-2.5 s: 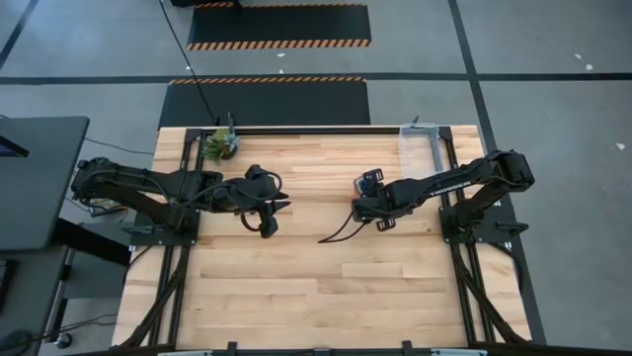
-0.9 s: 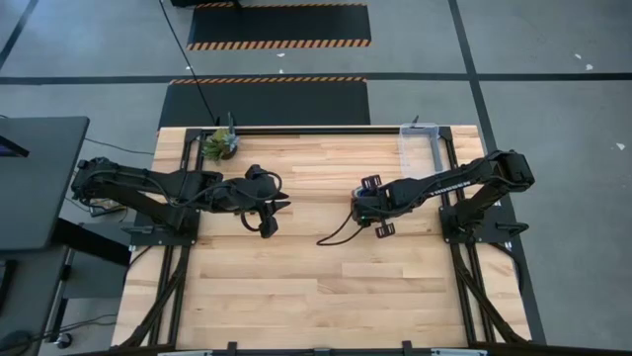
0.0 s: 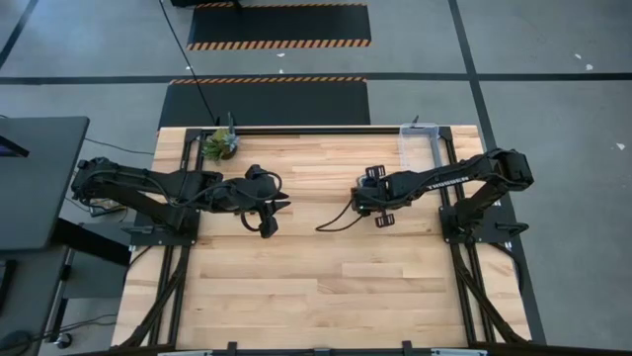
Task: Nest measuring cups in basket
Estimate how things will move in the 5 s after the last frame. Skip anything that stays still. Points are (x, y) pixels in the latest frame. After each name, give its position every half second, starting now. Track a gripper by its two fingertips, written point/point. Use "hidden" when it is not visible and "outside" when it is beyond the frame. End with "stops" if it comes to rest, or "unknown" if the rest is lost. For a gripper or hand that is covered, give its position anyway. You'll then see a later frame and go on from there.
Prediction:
stack of colorful measuring cups: (372, 189) (375, 184) (376, 183) (381, 172) (386, 165) (392, 161) (397, 157) (401, 151) (405, 145) (412, 142) (422, 144)
robot's right gripper: (373, 198)/(371, 192) (374, 194)/(373, 187) (374, 194)/(373, 188) (369, 182)/(369, 175) (377, 171)/(378, 165) (381, 164)/(382, 158) (386, 157)/(388, 151) (397, 150)/(399, 145) (395, 146)/(398, 140) (401, 139)/(404, 133) (415, 142)/(419, 137)

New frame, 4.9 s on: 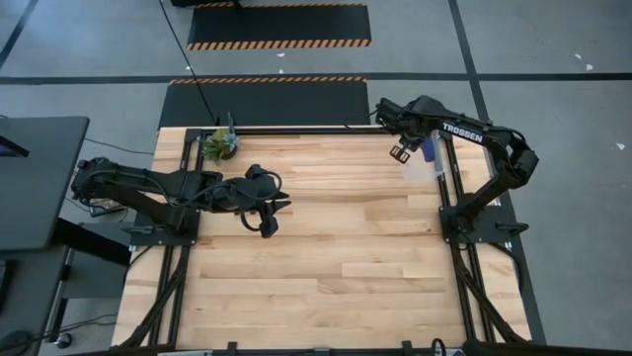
stack of colorful measuring cups: (422, 143) (422, 148) (422, 152) stops
robot's left gripper: (289, 196)/(291, 202) (289, 196)/(291, 202) (289, 196)/(291, 202) (289, 194)/(291, 200) (285, 173)/(288, 178) (282, 161)/(286, 166) (282, 162)/(286, 166) (282, 162)/(286, 166) (282, 162)/(286, 166) (282, 162)/(286, 166) (270, 159)/(274, 163)
robot's right gripper: (414, 141)/(417, 136) (419, 148)/(424, 144) (415, 148)/(419, 144) (416, 155)/(421, 151) (417, 158)/(422, 154) (414, 158)/(418, 154) (414, 158)/(419, 154) (414, 158)/(421, 152) (416, 160)/(424, 153) (414, 152)/(422, 145) (407, 139)/(414, 134)

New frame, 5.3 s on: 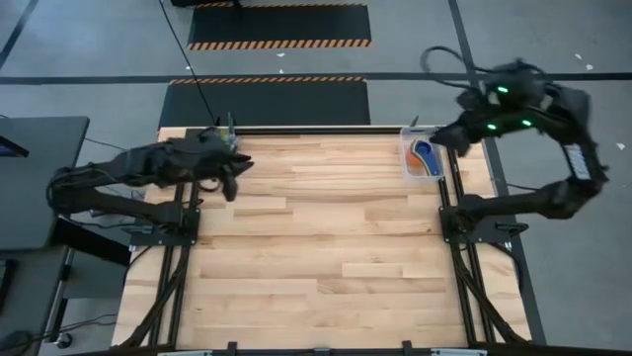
robot's left gripper: (254, 158)/(256, 163) (207, 157)/(208, 162) (167, 155)/(167, 160) (150, 158)/(150, 163) (153, 160)/(154, 165) (206, 166)/(207, 172) (229, 183)/(229, 189) (235, 188)/(235, 193) stops
robot's right gripper: (426, 141)/(432, 135) (476, 141)/(479, 132) (508, 158)/(511, 148) (502, 183)/(506, 173) (500, 200)/(505, 189) (465, 184)/(471, 173) (437, 185)/(438, 174) (429, 177)/(433, 167) (427, 147)/(432, 140) (417, 153)/(422, 146) (409, 160)/(414, 152)

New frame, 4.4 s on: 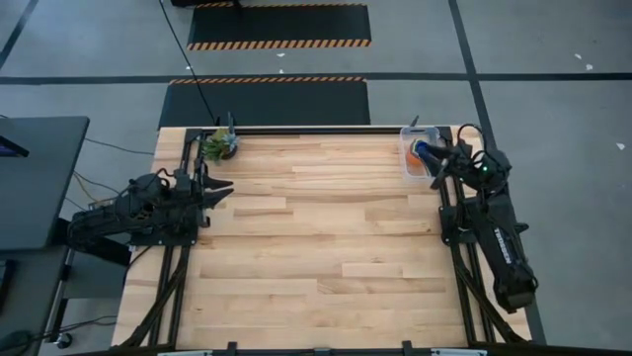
robot's left gripper: (234, 183)/(234, 189) (235, 184)/(236, 190) (246, 190)/(247, 195) (247, 206)/(246, 212) (246, 213)/(244, 219) (245, 215)/(243, 220) (243, 222)/(240, 227) stops
robot's right gripper: (419, 151)/(424, 144) (410, 159)/(415, 151) (402, 172)/(404, 164) (395, 194)/(395, 184) (394, 216)/(390, 207) (398, 224)/(392, 214) (405, 235)/(398, 224) stops

